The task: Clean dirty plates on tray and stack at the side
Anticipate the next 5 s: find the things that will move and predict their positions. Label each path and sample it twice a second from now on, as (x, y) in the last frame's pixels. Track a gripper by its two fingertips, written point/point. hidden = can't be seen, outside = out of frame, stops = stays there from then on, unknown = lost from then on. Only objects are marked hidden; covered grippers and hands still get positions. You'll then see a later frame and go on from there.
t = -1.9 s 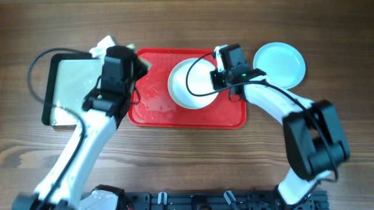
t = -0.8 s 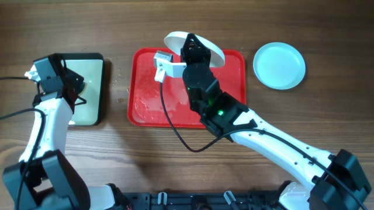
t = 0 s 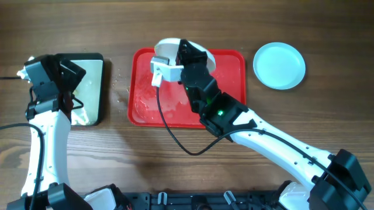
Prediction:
white plate: (185, 57) (184, 60) (279, 44) (282, 56) (282, 64) stops
robot's right gripper: (183, 40)/(183, 40) (189, 39)/(189, 39) (308, 47)/(308, 47) (304, 57)/(322, 69) (315, 42)/(338, 54) (289, 58)/(319, 67) (273, 89)/(297, 104) (267, 90)/(290, 103) (264, 104)/(288, 104) (265, 107)/(290, 106) (264, 108)/(295, 104)

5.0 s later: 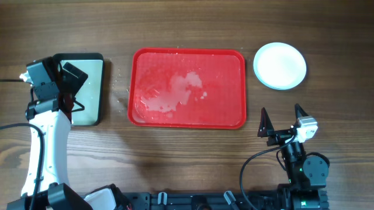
robot's left gripper: (58, 96)/(76, 72) (58, 96)/(76, 72) (65, 109)/(83, 85) (86, 113)/(111, 101) (98, 111)/(125, 107) (102, 112)/(131, 111) (99, 110)/(130, 111) stops

